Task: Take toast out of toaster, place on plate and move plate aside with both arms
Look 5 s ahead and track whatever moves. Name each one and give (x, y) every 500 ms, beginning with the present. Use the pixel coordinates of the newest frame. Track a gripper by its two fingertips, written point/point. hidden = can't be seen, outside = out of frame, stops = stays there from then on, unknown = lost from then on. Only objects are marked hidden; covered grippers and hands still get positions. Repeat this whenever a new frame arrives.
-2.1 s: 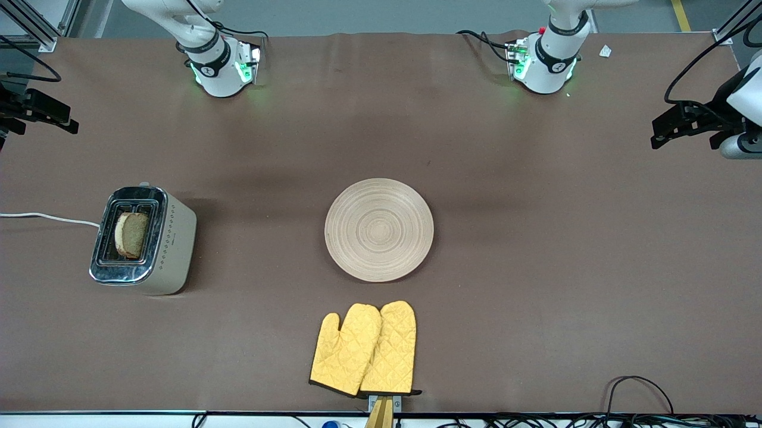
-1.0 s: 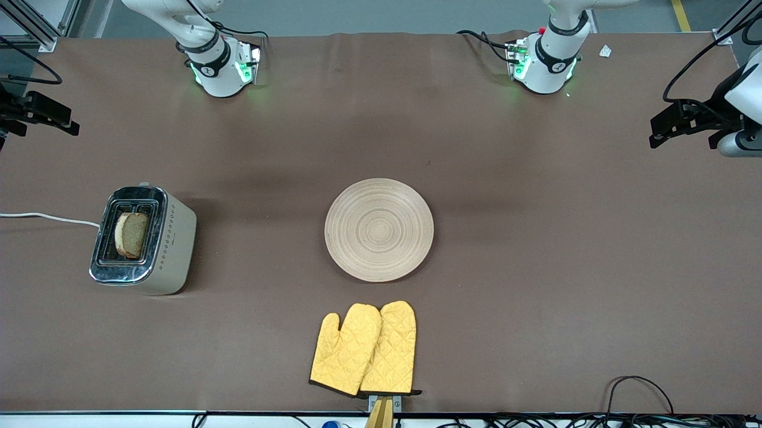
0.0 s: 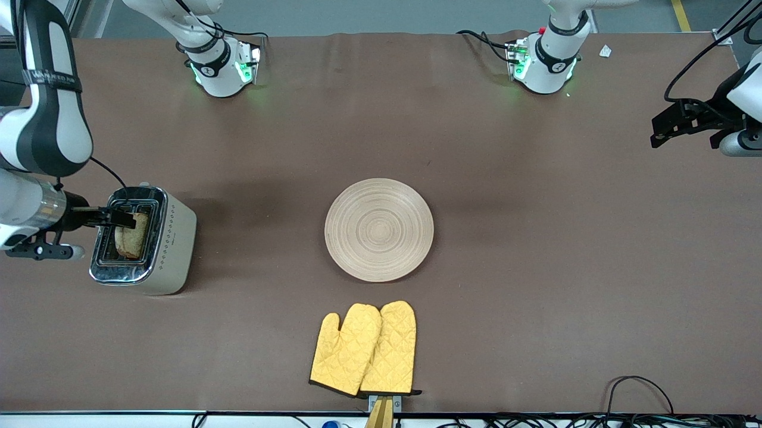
slice of toast: (131, 235) (131, 235) (132, 234) (152, 223) (192, 213) (319, 211) (379, 210) (375, 218) (365, 218) (356, 217) (350, 216)
robot's left gripper: (654, 143)/(709, 144) (652, 143)/(706, 144) (654, 145)/(708, 146) (651, 147)/(705, 148) (647, 147)/(702, 149) (655, 149)/(710, 150) (652, 148)/(705, 150) (650, 148)/(702, 150) (648, 150)/(700, 153) (648, 151)/(700, 153) (633, 170)/(681, 173)
robot's right gripper: (93, 222)/(130, 224) (109, 229)/(134, 231) (121, 229)/(124, 229) (90, 196)/(94, 196) (174, 206)/(177, 206) (327, 191)/(330, 190) (375, 202)/(378, 202) (350, 221)/(352, 220) (335, 217)/(337, 217) (307, 215)/(323, 214) (262, 218)/(291, 218)

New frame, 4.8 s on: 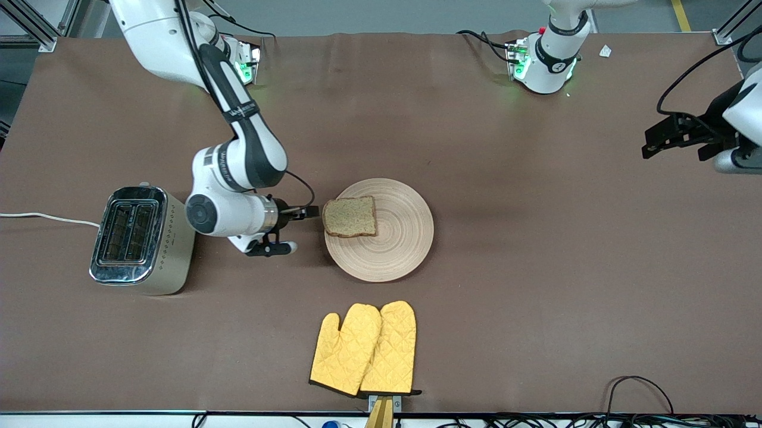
slice of toast: (350, 216) (350, 216) (350, 216) (350, 216) (350, 216) (350, 216) (349, 219) (351, 224) (368, 235) (405, 244) (451, 247)
round wooden plate: (379, 229) (379, 229) (379, 229) (379, 229) (379, 229) (379, 229) (379, 230) (380, 234) (399, 246) (438, 255) (484, 257)
robot's left gripper: (645, 154)/(696, 157) (593, 208)/(628, 211) (523, 251)/(544, 263) (463, 251)/(476, 259) (434, 245)/(444, 249) (424, 241)/(433, 245) (425, 241)/(427, 243) (424, 242)/(426, 243) (443, 255)/(444, 256) (508, 268)/(509, 269) (596, 266)/(597, 267)
robot's right gripper: (288, 215)/(315, 213) (192, 224)/(226, 224) (116, 207)/(156, 208) (49, 144)/(99, 145) (39, 141)/(87, 141) (47, 148)/(96, 147) (28, 146)/(79, 147) (40, 143)/(91, 143) stops

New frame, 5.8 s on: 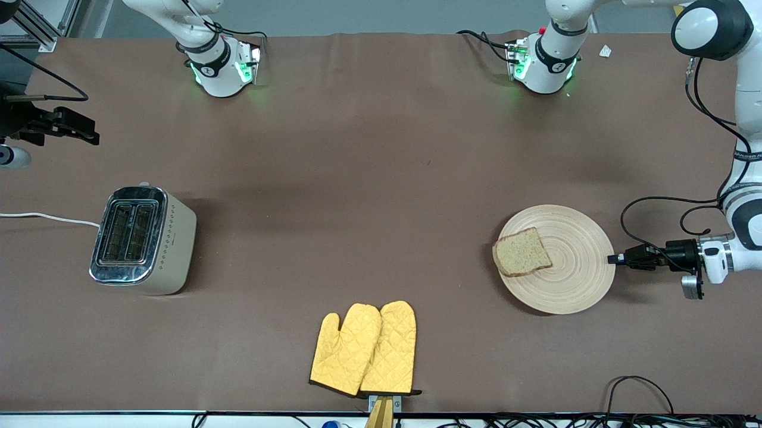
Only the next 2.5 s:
robot's left gripper: (608, 261)/(609, 263) (626, 269)/(631, 274) (654, 264)/(676, 269) (607, 231)/(649, 228) (627, 189)/(677, 185) (642, 143)/(699, 139)

